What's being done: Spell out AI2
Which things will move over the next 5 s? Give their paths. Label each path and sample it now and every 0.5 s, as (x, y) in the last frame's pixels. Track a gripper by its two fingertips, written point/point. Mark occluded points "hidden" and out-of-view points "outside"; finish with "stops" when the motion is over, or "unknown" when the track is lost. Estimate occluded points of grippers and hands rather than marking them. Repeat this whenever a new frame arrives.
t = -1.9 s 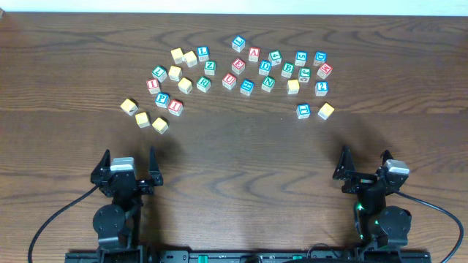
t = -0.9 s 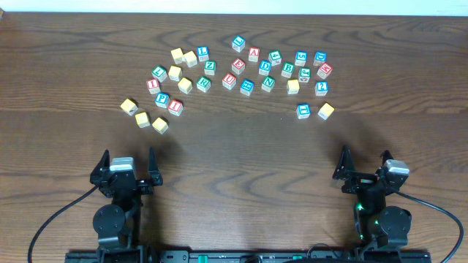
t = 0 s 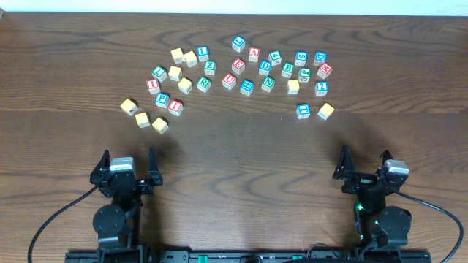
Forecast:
robot's left gripper: (110, 151)/(150, 149) (110, 151)/(150, 149) (110, 151)/(150, 149) (110, 151)/(150, 149) (110, 151)/(150, 149) (110, 147)/(151, 145) (115, 128)/(154, 129) (122, 106)/(160, 109) (133, 86)/(169, 88) (144, 80)/(179, 82) (140, 82)/(177, 81)

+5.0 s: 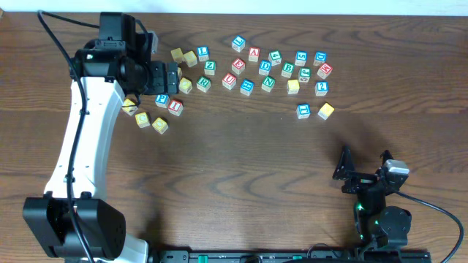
robot's left gripper: (140, 82)/(177, 81) (130, 85)/(167, 80) (110, 87)/(146, 77) stops
robot's right gripper: (345, 146)/(383, 151) (346, 146)/(383, 150) (338, 145)/(374, 146) (343, 94)/(383, 95) (309, 12)/(345, 12) (241, 29)/(271, 23) (236, 36)/(268, 25) (239, 41)/(260, 34) (243, 45)/(262, 41) (248, 48)/(262, 47) (249, 53)/(262, 54)

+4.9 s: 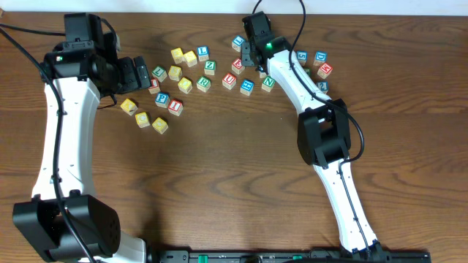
robot's right gripper: (249, 54)/(262, 54) (250, 51)/(261, 52) (252, 50)/(259, 50) (254, 44)/(260, 43) (275, 27)/(284, 26) (284, 78)/(293, 76) (243, 123)/(250, 121) (227, 122)/(234, 121) (231, 118)/(238, 118) stops

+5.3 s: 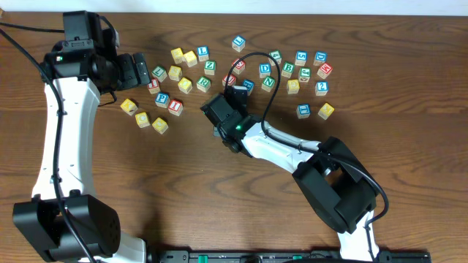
robot's left gripper: (109, 81)/(146, 73) (109, 81)/(146, 72) (109, 82)/(146, 73) (109, 82)/(146, 73) (115, 82)/(141, 76) (118, 68)/(143, 63) (133, 79)/(155, 75) (138, 80)/(158, 75) (143, 80)/(159, 77) (147, 86)/(160, 83) (149, 85)/(157, 83)
robot's right gripper: (227, 117)/(236, 118) (225, 111)/(235, 112) (242, 89)/(255, 88) (247, 98)/(282, 96) (249, 103)/(280, 101) (261, 96)/(290, 97) (262, 99)/(292, 100) stops

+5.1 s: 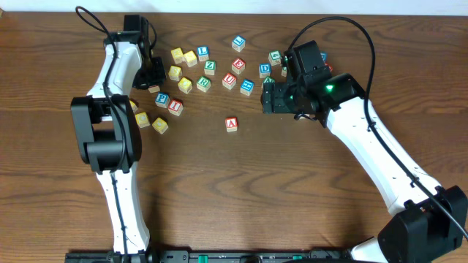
red letter I block: (153, 85) (168, 78) (217, 101) (238, 115) (241, 119) (244, 123) (241, 123) stops
robot's left gripper: (149, 84)/(157, 82) (163, 68)/(173, 68) (220, 97)/(229, 98) (241, 116)/(250, 117) (242, 119)/(251, 119) (240, 121)/(249, 121) (236, 122)/(250, 122) (221, 91)/(236, 91) (161, 71)/(177, 67) stops
robot's right gripper: (263, 99)/(294, 100) (312, 77)/(343, 86) (345, 85)/(376, 101) (345, 87)/(375, 102) (345, 89)/(375, 104) (345, 89)/(375, 104) (345, 90)/(375, 104) (343, 83)/(373, 95) (313, 72)/(343, 78) (318, 80)/(330, 80) (315, 87)/(327, 87)

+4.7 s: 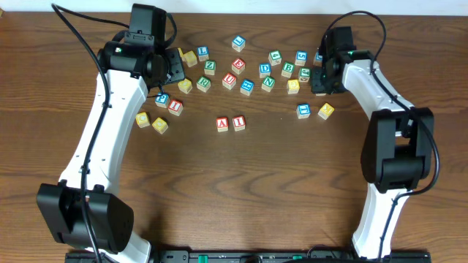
blue number 2 block: (321, 88) hidden hidden hidden hidden hidden hidden hidden (257, 116) stops
robot's left gripper: (160, 72)/(176, 68) (160, 70)/(176, 67) (160, 69)/(176, 66) (160, 69)/(176, 65) (160, 69)/(176, 65) (160, 69)/(176, 65) (160, 69)/(176, 66) (160, 74)/(176, 71) (171, 106)/(175, 105) (199, 121)/(200, 121) (208, 121)/(209, 121)
robot's right gripper: (315, 85)/(328, 85) (317, 87)/(326, 87) (318, 87)/(323, 87) (304, 80)/(310, 80) (256, 110)/(261, 110) (253, 117)/(258, 117) (252, 116)/(262, 116) (250, 116)/(263, 116) (270, 103)/(280, 104) (274, 112)/(274, 112) (271, 115)/(271, 115)

